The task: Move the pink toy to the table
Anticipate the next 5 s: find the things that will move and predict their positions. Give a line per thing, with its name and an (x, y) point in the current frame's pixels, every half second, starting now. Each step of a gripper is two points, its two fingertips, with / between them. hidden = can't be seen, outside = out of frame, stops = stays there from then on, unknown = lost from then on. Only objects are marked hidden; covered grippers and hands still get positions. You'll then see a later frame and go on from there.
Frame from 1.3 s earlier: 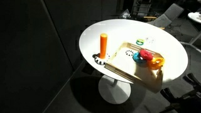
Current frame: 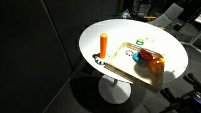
pink ring toy: (146, 55) (146, 55) (146, 55) (146, 55) (146, 55) (146, 56) (147, 54) (149, 49) (151, 43) (152, 42) (152, 45)
gripper: (189, 23)/(176, 30) (179, 33)/(167, 40) (179, 34)/(167, 41) (175, 44)/(163, 50) (163, 49)/(152, 56) (153, 51)/(144, 56) (147, 53)/(139, 58) (142, 54)/(139, 56) (144, 45)/(140, 47) (153, 40)/(150, 42) (163, 41)/(156, 44)

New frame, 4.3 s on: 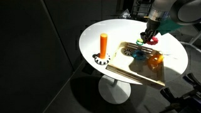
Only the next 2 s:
pink ring toy: (152, 40) (152, 43) (152, 46) (152, 48) (152, 48)
gripper: (148, 41)/(145, 43) (159, 40)/(155, 42) (166, 41)/(155, 45) (166, 42)/(154, 47) (168, 42)/(157, 47)

